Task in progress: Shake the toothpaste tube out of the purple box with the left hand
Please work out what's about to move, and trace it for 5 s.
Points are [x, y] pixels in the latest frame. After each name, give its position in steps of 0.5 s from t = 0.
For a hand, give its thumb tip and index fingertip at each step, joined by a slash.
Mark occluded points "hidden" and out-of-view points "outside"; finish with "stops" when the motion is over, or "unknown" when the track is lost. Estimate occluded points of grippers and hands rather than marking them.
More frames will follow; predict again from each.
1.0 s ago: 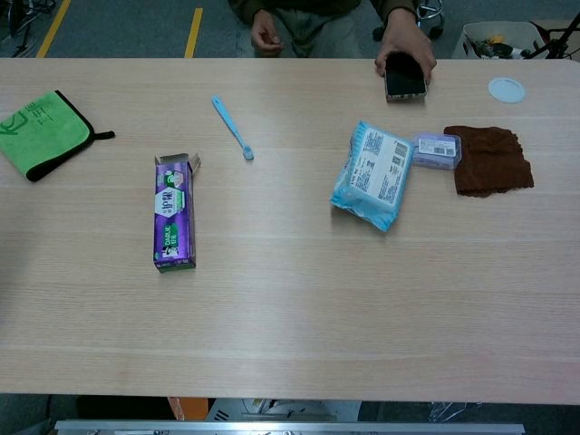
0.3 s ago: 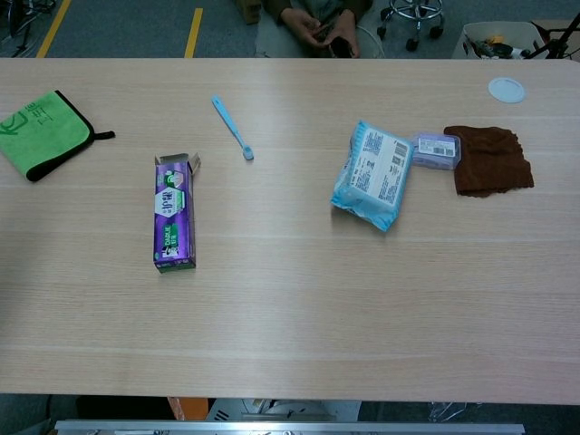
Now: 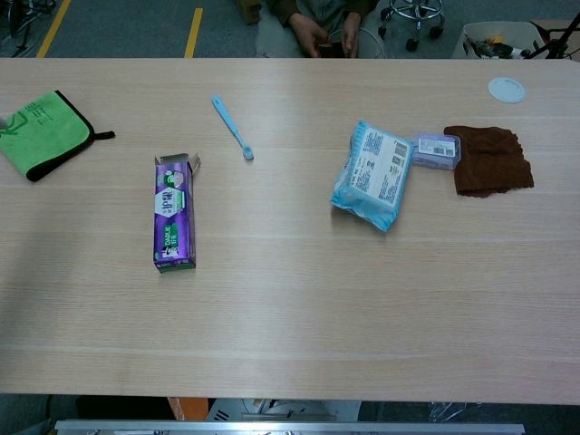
purple toothpaste box: [175, 214] [175, 214] [175, 214] [175, 214] [170, 210] [160, 204] [158, 203] [158, 203] [165, 183] [173, 168] [198, 165]
purple toothpaste tube: hidden hidden hidden hidden hidden hidden hidden hidden hidden [183, 169] [304, 209]
black smartphone: [332, 52] [333, 53] [327, 52] [322, 53] [320, 53] [321, 53] [321, 53] [323, 51] [379, 49] hidden hidden
five-fingered robot hand: [0, 217]/[6, 123] [97, 225]/[121, 125] [181, 239]/[218, 150] [215, 245]/[246, 166] [194, 242]/[217, 167] [142, 232]/[162, 158] [126, 235]/[142, 169] [132, 234]/[140, 187] [127, 210]/[144, 166] [125, 184]/[162, 142] [143, 179]/[190, 137]
human hand on the left: [328, 36]/[319, 57] [332, 43]/[322, 59] [325, 40]/[314, 58] [321, 42]/[309, 58] [319, 43]/[307, 59] [320, 44]/[307, 59] [319, 47]/[309, 58] [313, 49]/[310, 57] [312, 36]/[324, 50] [252, 43]/[260, 56] [240, 50]/[246, 58]
human hand on the right: [347, 52]/[351, 58] [348, 54]/[353, 58] [341, 53]/[348, 59] [333, 56]/[343, 59] [331, 56]/[341, 60] [331, 56]/[341, 60] [330, 55]/[341, 60] [334, 55]/[342, 60] [374, 49]/[388, 58] outside outside

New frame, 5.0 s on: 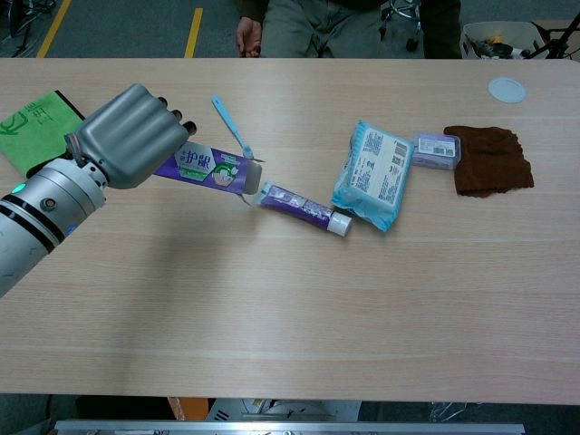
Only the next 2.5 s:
purple toothpaste box: [198, 165] [195, 167] [178, 180] [172, 211] [175, 216] [175, 216]
purple toothpaste tube: [304, 209] [326, 215] stops
five-fingered robot hand: [143, 179]/[190, 137] [148, 183]/[180, 141] [142, 208]/[160, 161] [132, 228]/[155, 175] [102, 199]/[117, 116] [16, 184]/[4, 91]

